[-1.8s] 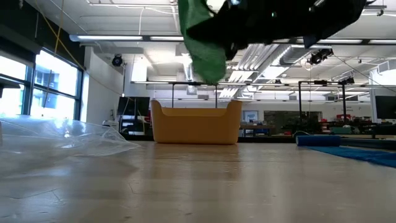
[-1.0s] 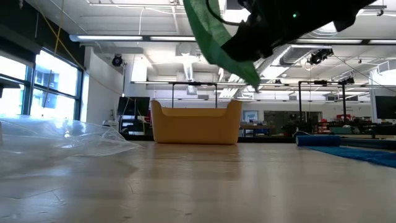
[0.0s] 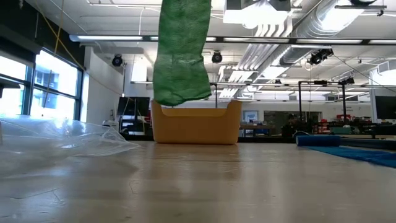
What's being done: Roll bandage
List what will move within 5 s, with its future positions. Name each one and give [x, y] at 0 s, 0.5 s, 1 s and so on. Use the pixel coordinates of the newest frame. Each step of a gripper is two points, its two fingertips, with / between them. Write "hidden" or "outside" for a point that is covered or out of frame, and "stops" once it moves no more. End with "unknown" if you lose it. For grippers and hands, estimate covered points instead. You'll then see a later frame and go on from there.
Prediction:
green bandage: [183, 41] [181, 48] [184, 61] [181, 60] [182, 57] [183, 55] [184, 53] [184, 52] [185, 53] [189, 52] [196, 50]
robot's right gripper: outside outside outside outside outside outside/[257, 1] outside outside outside outside outside

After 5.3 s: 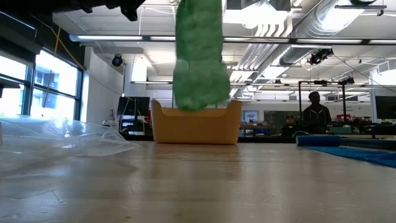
green bandage: [200, 48] [199, 31] [203, 29] [210, 34] [202, 34] [232, 19] [239, 35] [229, 44] [230, 46] [232, 46] [231, 42]

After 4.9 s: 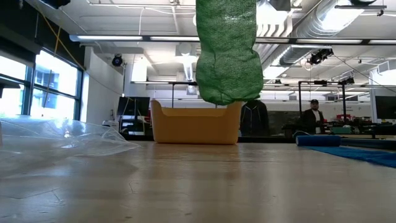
green bandage: [228, 42] [233, 44] [219, 71] [206, 103] [200, 123] [201, 123] [209, 110] [233, 69] [231, 104] stops
robot's left gripper: outside outside [207, 18]/[207, 18] [204, 37]/[204, 37] [201, 100]/[201, 100] [201, 102]/[201, 102] [196, 93]/[196, 93] [204, 87]/[204, 87] [192, 120]/[192, 120] [181, 134]/[179, 137] [189, 120]/[186, 120]
robot's right gripper: outside outside [271, 15]/[266, 23] outside [241, 77]/[232, 82] [220, 156]/[213, 152] [247, 143]/[247, 143] [261, 15]/[261, 15] [262, 74]/[262, 74] [263, 63]/[263, 63] [264, 69]/[264, 69]

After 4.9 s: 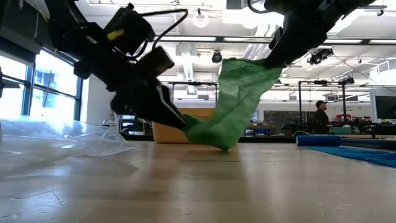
green bandage: [231, 107] [227, 100] [223, 93] [220, 90] [219, 88] [220, 86] [223, 86] [227, 84] [228, 84] [227, 90] [230, 125]
robot's left gripper: [188, 124]/[185, 126] [179, 133]/[175, 134] [178, 142]/[172, 146] [175, 144]/[170, 145] [179, 138]/[176, 142] [179, 136]/[178, 142] [184, 142]/[183, 148] [197, 128]/[196, 134] [200, 128]/[198, 132] [197, 134]/[194, 136] [198, 133]/[194, 136]
robot's right gripper: [264, 66]/[264, 66] [261, 57]/[261, 57] [256, 39]/[256, 39] [250, 32]/[250, 32] [245, 27]/[245, 27] [245, 26]/[245, 26] [245, 26]/[245, 26] [240, 15]/[240, 16] [236, 14]/[236, 14] [241, 27]/[241, 27] [250, 87]/[250, 87]

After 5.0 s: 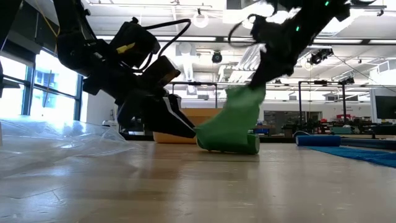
green bandage: [230, 125] [229, 142] [229, 142] [235, 138] [240, 138] [244, 140] [247, 142] stops
robot's left gripper: [198, 133]/[194, 136] [196, 136]/[192, 139] [188, 146]/[185, 149] [184, 151]/[182, 153] [185, 150]/[182, 152] [185, 150]/[183, 152] [186, 148]/[185, 150] [190, 143]/[191, 142] [192, 140]/[193, 139] [194, 137]/[196, 136] [196, 135]/[197, 134]
robot's right gripper: [250, 87]/[250, 87] [271, 113]/[277, 112] [249, 135]/[253, 135] [254, 145]/[254, 145] [273, 104]/[273, 104] [274, 124]/[276, 122] [272, 96]/[277, 95] [273, 100]/[272, 102] [266, 113]/[265, 115] [270, 112]/[267, 116] [260, 105]/[259, 111]

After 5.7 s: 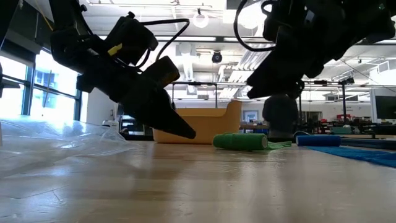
green bandage: [247, 142] [246, 142] [246, 142] [245, 142] [245, 142] [247, 133] [242, 127] [228, 128] [214, 128] [205, 133] [199, 138]
robot's left gripper: [195, 136]/[194, 135] [205, 116]/[206, 114] [203, 135]/[204, 135] [207, 145]/[209, 147] [220, 147]/[221, 150] [220, 136]/[220, 137] [225, 70]/[225, 70] outside [214, 79]/[214, 79] [208, 122]/[208, 122] [184, 118]/[185, 118]
robot's right gripper: [247, 84]/[247, 95] [280, 109]/[278, 113] [258, 150]/[263, 147] [262, 146]/[266, 143] [249, 145]/[254, 143] [260, 136]/[261, 136] [278, 77]/[277, 81] outside outside [230, 126]/[225, 127] [211, 158]/[211, 158]

